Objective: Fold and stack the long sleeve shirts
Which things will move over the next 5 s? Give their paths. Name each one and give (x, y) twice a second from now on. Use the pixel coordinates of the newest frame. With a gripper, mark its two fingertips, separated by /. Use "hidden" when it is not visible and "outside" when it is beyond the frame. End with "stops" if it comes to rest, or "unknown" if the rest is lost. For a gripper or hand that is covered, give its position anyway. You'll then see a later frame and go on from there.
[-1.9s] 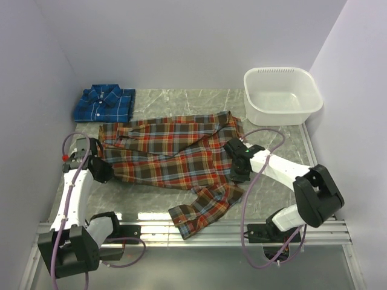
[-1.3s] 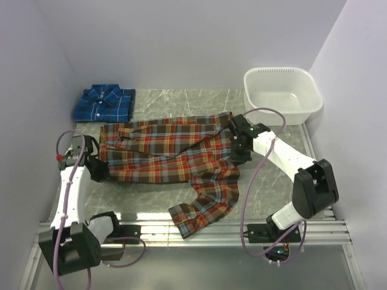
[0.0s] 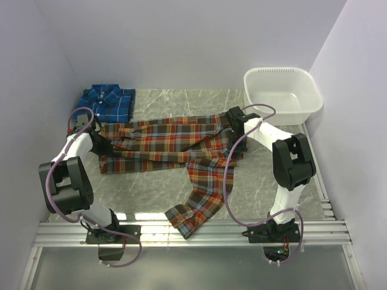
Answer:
red and brown plaid shirt: (180, 153) (180, 153) (180, 153) (180, 153) (180, 153) (180, 153) (177, 148) (175, 144) stops
robot's left gripper: (111, 152)/(111, 152) (113, 154)/(114, 152) (103, 152)/(114, 135) (142, 155)/(160, 149) (145, 163)/(164, 157) (129, 157)/(146, 147) (123, 157)/(140, 147) (122, 157)/(139, 147) (121, 158)/(138, 148) (121, 162)/(138, 151) (123, 162)/(139, 151)
robot's right gripper: (233, 157)/(233, 157) (233, 156)/(233, 156) (230, 144)/(241, 146) (215, 176)/(228, 173) (203, 211)/(211, 201) (205, 211)/(205, 211) (206, 159)/(206, 159) (210, 122)/(210, 122) (209, 102)/(209, 102) (207, 98)/(207, 98) (200, 121)/(200, 121)

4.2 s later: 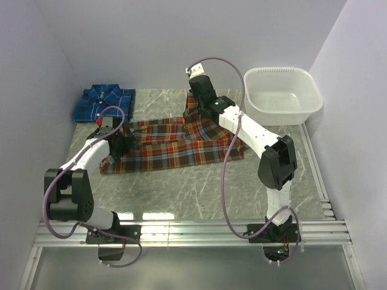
robot's left gripper: (121, 159)/(137, 149) (121, 162)/(137, 151) (128, 158)/(143, 147) (145, 151)/(159, 142) (169, 148)/(184, 143) (178, 137)/(192, 133) (172, 136)/(188, 134) (179, 142)/(195, 153) (179, 147)/(191, 160) (183, 146)/(191, 153) (190, 150)/(190, 150)
robot's right gripper: (208, 96)/(208, 96) (207, 104)/(207, 104) (189, 134)/(189, 134) (187, 138)/(195, 140) (199, 131)/(207, 132) (209, 139)/(217, 140) (212, 146)/(220, 145) (217, 145)/(230, 142) (221, 144)/(234, 141) stops

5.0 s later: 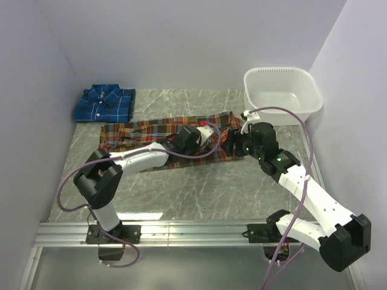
robot's left gripper: (190, 150)/(190, 150) (167, 148)/(167, 148) (143, 148)/(143, 148) (132, 138)/(134, 139) (136, 126)/(142, 127) (132, 121)/(145, 120) (134, 138)/(147, 131) (134, 134)/(144, 129) (136, 136)/(145, 130) (136, 135)/(147, 134) (140, 136)/(149, 137)
robot's right gripper: (222, 145)/(234, 143) (220, 146)/(232, 144) (217, 150)/(228, 148) (215, 152)/(225, 150) (214, 153)/(225, 151) (214, 155)/(224, 152) (213, 157)/(223, 155) stops

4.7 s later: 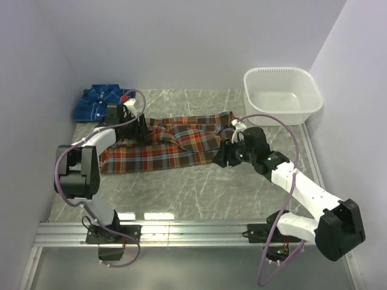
robot's left gripper: (139, 132)/(149, 133) (141, 137)/(146, 137) (142, 138)/(142, 138) (127, 136)/(127, 136) (126, 144)/(126, 144) (123, 148)/(123, 148) (123, 152)/(126, 152) (109, 163)/(122, 156) (118, 160)/(126, 154) (118, 162)/(126, 156) (122, 159)/(122, 159)

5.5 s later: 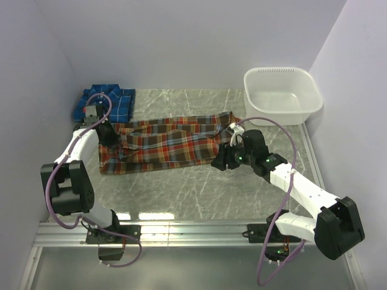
robot's left gripper: (118, 142)/(118, 142) (110, 149)/(118, 144) (112, 141)/(125, 134) (130, 162)/(140, 155) (127, 165)/(137, 156) (129, 150)/(138, 141) (130, 157)/(137, 148) (130, 156)/(136, 146) (124, 141)/(132, 131) (127, 143)/(134, 134) (105, 130)/(121, 119)
robot's right gripper: (211, 164)/(220, 161) (212, 162)/(220, 160) (200, 156)/(207, 155) (212, 153)/(216, 156) (220, 152)/(225, 155) (174, 133)/(178, 133) (176, 141)/(180, 142) (200, 134)/(205, 136) (205, 132)/(209, 134) (212, 150)/(217, 153) (219, 142)/(228, 145)

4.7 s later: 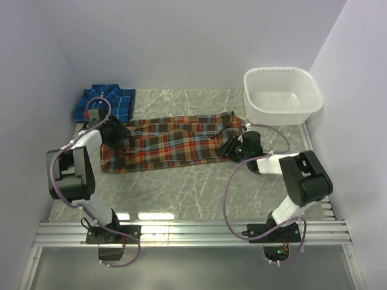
red and brown plaid shirt: (172, 143) (172, 143) (172, 145) (169, 150) (175, 152) (177, 153) (184, 151) (190, 150) (192, 150) (194, 151) (198, 154)
robot's left gripper: (119, 143)/(129, 132) (112, 123)/(129, 115) (126, 137)/(142, 132) (128, 161)/(142, 150) (139, 160)/(156, 151) (142, 159)/(157, 154) (149, 162)/(161, 154) (155, 166)/(171, 156) (148, 182)/(164, 173) (151, 187)/(165, 179) (154, 187)/(165, 180)
robot's right gripper: (217, 151)/(222, 153) (211, 144)/(220, 146) (208, 156)/(217, 158) (202, 142)/(210, 142) (208, 126)/(217, 126) (203, 146)/(211, 147) (201, 136)/(208, 137) (217, 125)/(225, 127) (196, 158)/(204, 158) (201, 183)/(209, 182) (217, 176)/(223, 177)

